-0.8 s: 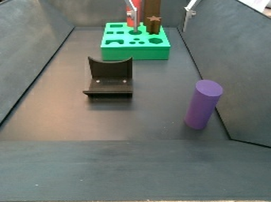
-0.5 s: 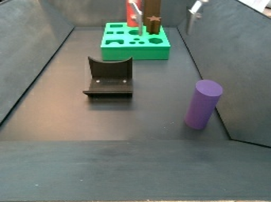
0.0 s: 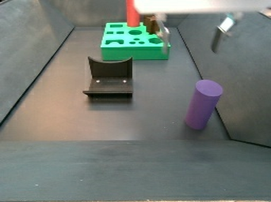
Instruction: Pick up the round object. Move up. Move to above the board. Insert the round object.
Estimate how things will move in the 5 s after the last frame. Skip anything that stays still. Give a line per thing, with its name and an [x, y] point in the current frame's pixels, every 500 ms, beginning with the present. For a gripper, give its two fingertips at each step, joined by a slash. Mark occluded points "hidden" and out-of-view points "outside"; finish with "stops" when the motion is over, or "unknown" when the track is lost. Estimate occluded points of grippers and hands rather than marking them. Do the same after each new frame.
purple cylinder: [203, 104] [203, 104] [202, 104] [202, 104] [202, 101] [205, 94] [207, 86] [217, 66] [231, 40] [245, 12] [230, 0]
gripper: [167, 51]/[210, 51] [179, 76]/[221, 76] [185, 98]/[224, 97] [194, 100]/[211, 99] [195, 100]/[212, 99] [195, 96]/[213, 96] [200, 82]/[219, 82] [209, 61]/[230, 61] [223, 34]/[246, 35] outside outside

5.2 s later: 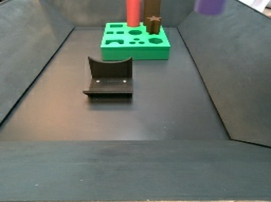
purple cylinder: [216, 0] hidden hidden hidden hidden hidden hidden hidden [138, 4] [135, 10] [136, 14]
gripper: outside outside outside outside outside outside outside outside outside [130, 2]/[141, 4] [130, 6]/[141, 8]

